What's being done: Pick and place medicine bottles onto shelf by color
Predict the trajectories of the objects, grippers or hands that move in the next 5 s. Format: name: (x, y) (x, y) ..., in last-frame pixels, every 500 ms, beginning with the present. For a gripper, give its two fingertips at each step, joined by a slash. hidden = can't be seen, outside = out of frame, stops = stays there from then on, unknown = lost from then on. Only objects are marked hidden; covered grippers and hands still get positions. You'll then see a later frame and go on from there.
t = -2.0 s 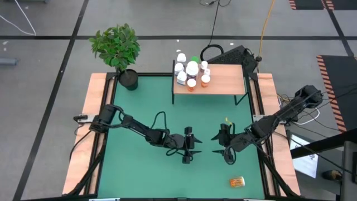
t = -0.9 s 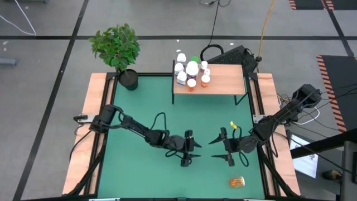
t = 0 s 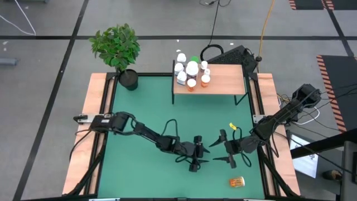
orange pill bottle with white cap: (237, 182) (237, 182) (237, 182) (237, 182) (237, 182) (231, 175) (222, 164) (220, 164) (220, 164) (223, 161) (225, 160)
robot's left gripper: (210, 153)/(208, 161) (213, 155)/(212, 164) (214, 153)/(213, 166) (214, 151)/(212, 164) (213, 151)/(211, 163) (216, 152)/(213, 165) (218, 156)/(215, 169) (218, 161)/(215, 169) (218, 159)/(216, 167) (220, 156)/(218, 163) (223, 155)/(221, 162)
robot's right gripper: (213, 159)/(209, 148) (215, 162)/(211, 151) (219, 164)/(216, 153) (234, 186)/(230, 174) (240, 189)/(238, 178) (233, 179)/(232, 172) (221, 170)/(222, 163) (219, 169)/(220, 162) (219, 170)/(218, 160) (227, 162)/(222, 150) (236, 171)/(227, 158)

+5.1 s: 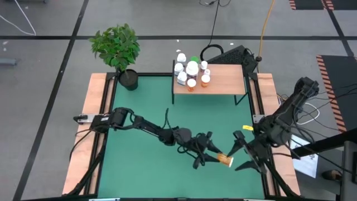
orange pill bottle with white cap: (225, 160) (210, 155) (207, 163) (205, 166) (206, 166) (208, 160) (212, 152) (213, 145) (213, 140) (212, 135) (211, 131)
robot's left gripper: (223, 155)/(220, 162) (209, 150)/(205, 157) (205, 161)/(198, 168) (205, 161)/(199, 168) (205, 160)/(200, 167) (210, 157)/(203, 167) (213, 141)/(211, 156) (211, 136)/(211, 151) stops
robot's right gripper: (236, 171)/(228, 159) (223, 170)/(218, 157) (210, 172)/(207, 161) (211, 174)/(208, 162) (208, 176)/(206, 167) (207, 174)/(205, 165) (213, 163)/(210, 153) (208, 147)/(207, 137) (206, 143)/(206, 133) (209, 141)/(209, 131) (208, 139)/(208, 129)

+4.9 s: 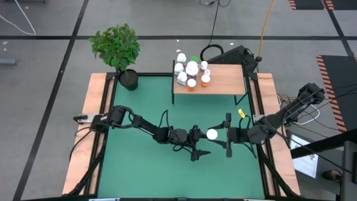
orange pill bottle with white cap: (212, 135) (209, 114) (209, 92) (205, 92) (205, 87) stops
robot's left gripper: (211, 138)/(211, 152) (202, 128)/(207, 140) (202, 127)/(207, 139) (201, 127)/(207, 140) (202, 127)/(207, 139) (202, 128)/(207, 140) (204, 131)/(207, 144) (203, 133)/(203, 140) (174, 131)/(173, 132) (157, 124)/(157, 124) (149, 118)/(149, 118)
robot's right gripper: (208, 140)/(208, 130) (204, 120)/(207, 111) (204, 95)/(208, 88) (201, 93)/(204, 87) (200, 88)/(203, 82) (201, 85)/(205, 78) (202, 91)/(205, 81) (203, 122)/(202, 114) (210, 122)/(210, 121) (221, 120)/(221, 120) (223, 120)/(223, 120)

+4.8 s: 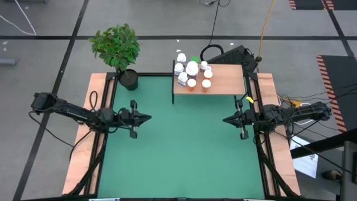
robot's left gripper: (152, 118)/(152, 118) (147, 116)/(147, 116) (145, 114)/(145, 115) (141, 113)/(141, 114) (139, 113)/(139, 114) (140, 113)/(140, 114) stops

